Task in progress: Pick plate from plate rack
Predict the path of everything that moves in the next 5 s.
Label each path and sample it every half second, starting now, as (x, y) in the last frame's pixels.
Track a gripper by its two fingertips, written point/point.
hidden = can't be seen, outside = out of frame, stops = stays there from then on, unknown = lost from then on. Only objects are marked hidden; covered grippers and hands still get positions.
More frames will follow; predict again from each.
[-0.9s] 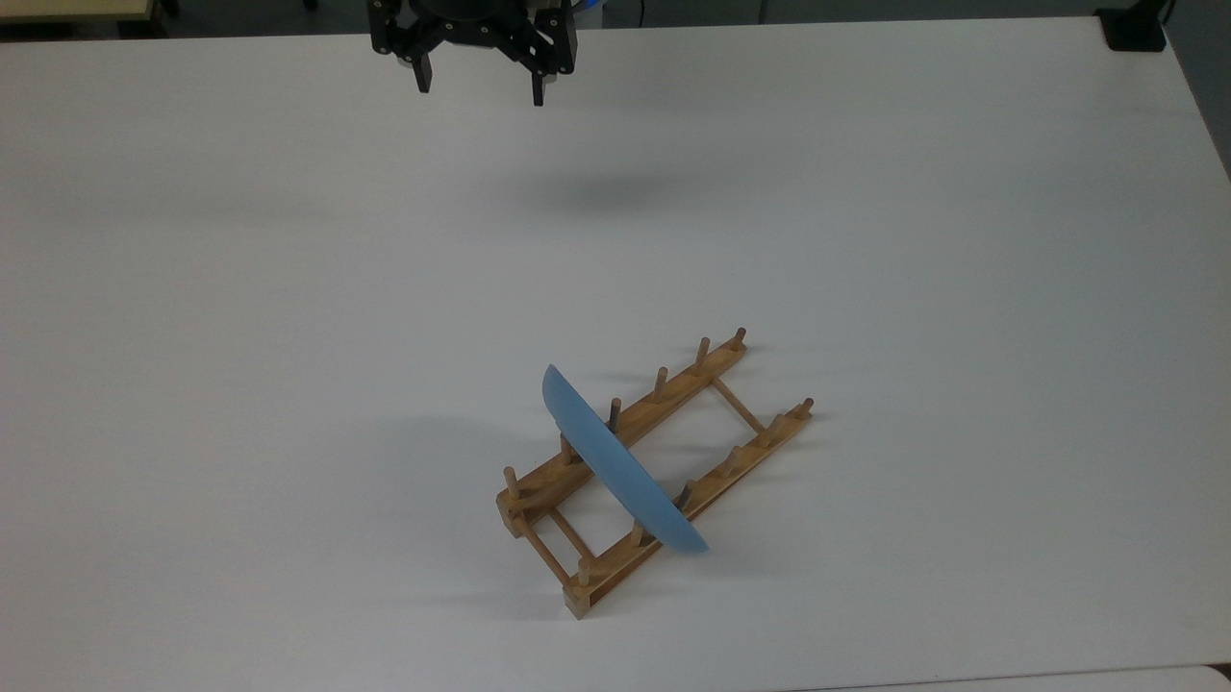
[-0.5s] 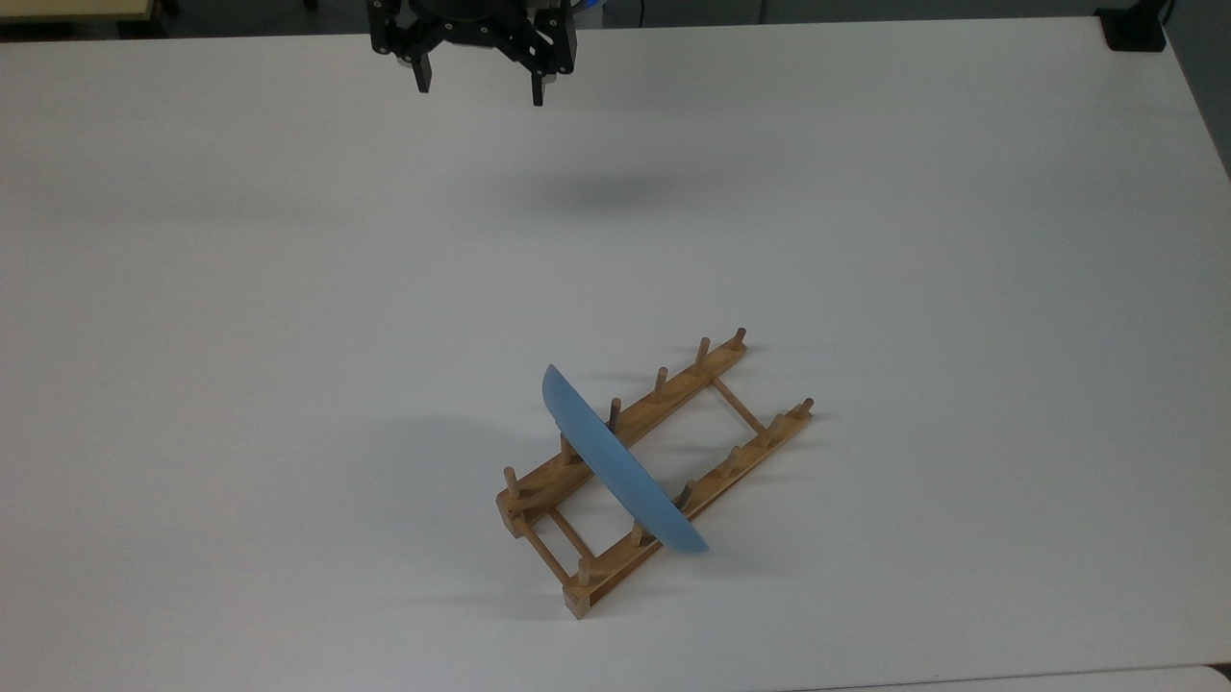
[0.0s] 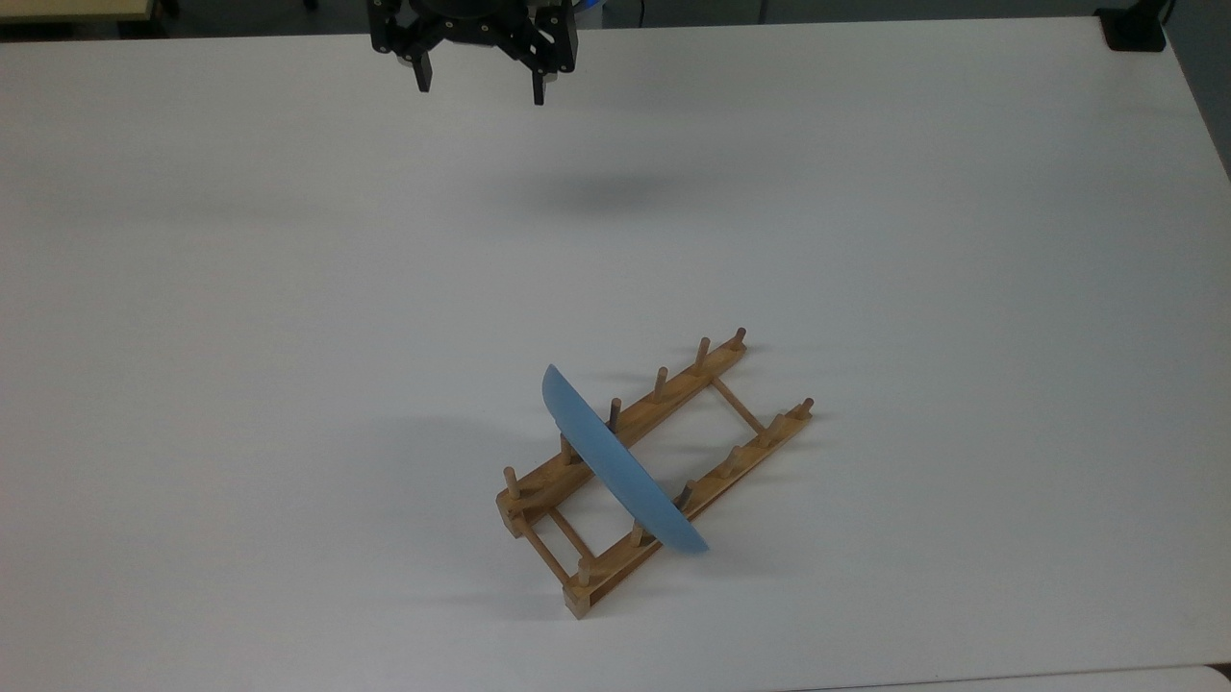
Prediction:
blue plate: (623, 461) (623, 461) (623, 461) (623, 461) (623, 461) (623, 461) (623, 461) (638, 473) (655, 468) (631, 412) (578, 299)
gripper: (432, 88)/(535, 101) (497, 127)/(610, 140) (550, 264)/(658, 301) (540, 330)/(624, 366) (539, 372)/(593, 397) (552, 382)/(585, 397) (548, 382)/(587, 399) (557, 401)/(577, 410) (565, 387)/(572, 390) (511, 325)/(519, 329) (467, 268)/(474, 268)

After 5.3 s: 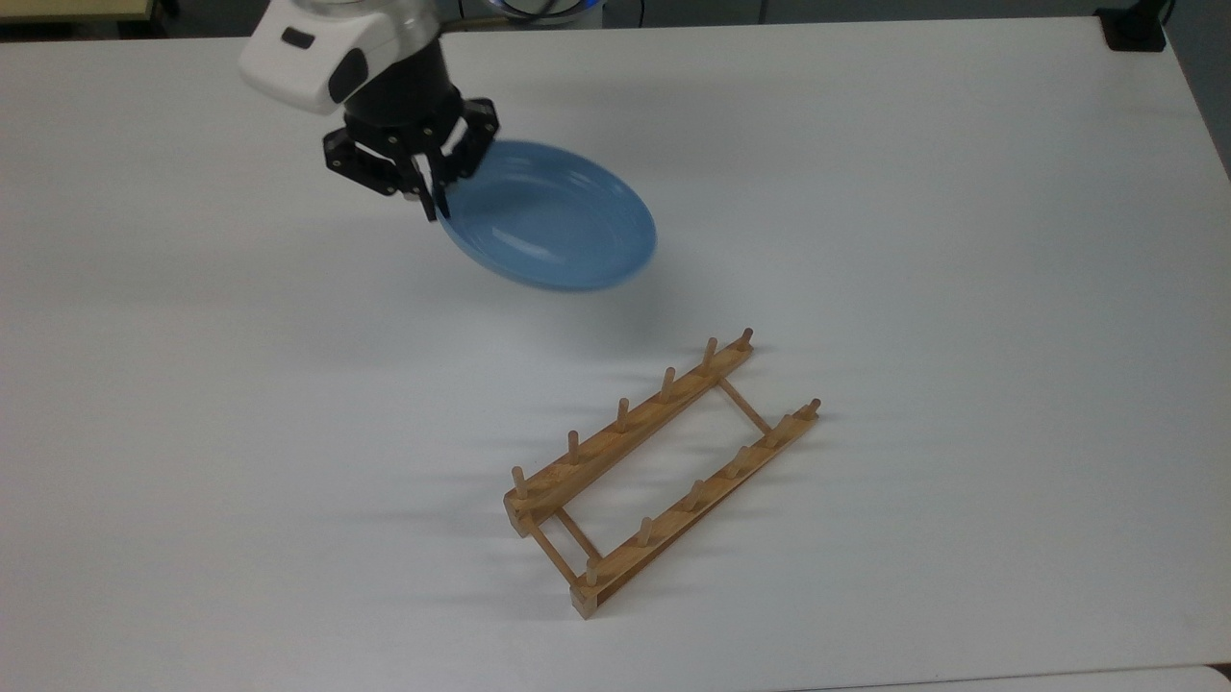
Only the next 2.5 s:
blue plate: (546, 215) (529, 167) (531, 183) stops
gripper: (431, 214)/(438, 213) (443, 205)/(448, 202) (461, 235)/(465, 232) (427, 254)/(473, 216) (368, 204)/(463, 181) (384, 88)/(489, 100)

